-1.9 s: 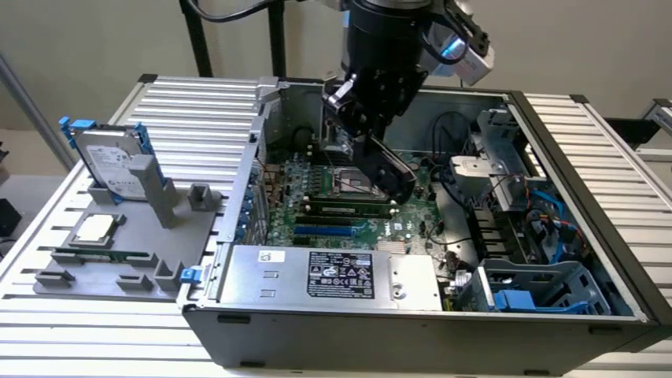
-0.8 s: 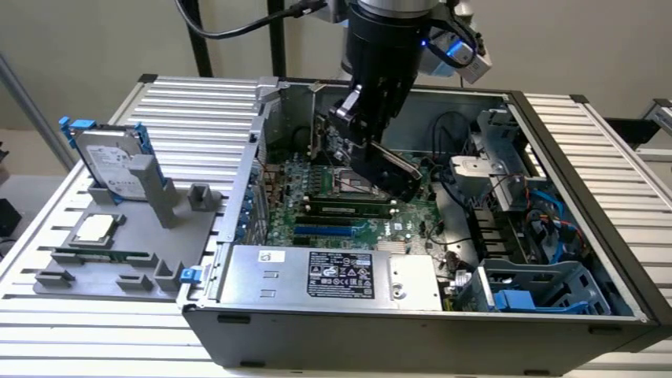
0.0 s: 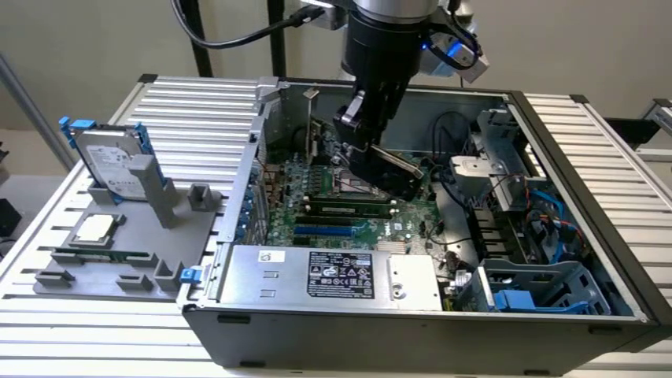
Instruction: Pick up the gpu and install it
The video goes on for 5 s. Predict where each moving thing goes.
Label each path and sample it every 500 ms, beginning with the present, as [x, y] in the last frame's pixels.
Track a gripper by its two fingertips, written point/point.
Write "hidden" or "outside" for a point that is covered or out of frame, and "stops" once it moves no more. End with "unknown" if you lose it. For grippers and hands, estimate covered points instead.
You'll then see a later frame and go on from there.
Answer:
graphics card: [364, 164] [363, 166] [361, 167] [359, 168] [358, 170] [356, 171] [351, 175] [345, 180] [340, 187] [336, 193] [331, 196]
black two-finger gripper: [358, 159]/[366, 152] [357, 162]/[364, 155] [357, 166]/[363, 159] [357, 169]/[362, 162] [359, 173]/[362, 166] [359, 176]/[362, 169] [354, 180]/[357, 172] [347, 184]/[349, 177] [342, 191]/[344, 183] [339, 196]/[341, 189] [332, 199]/[334, 192]

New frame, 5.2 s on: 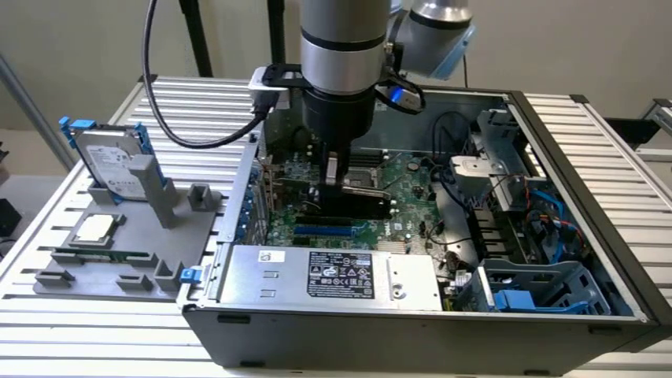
graphics card: [330, 197] [326, 202] [322, 206] [320, 209] [319, 211] stops
black two-finger gripper: [330, 201]/[331, 193] [324, 205]/[326, 198] [320, 209]/[321, 202] [318, 213]/[319, 205] stops

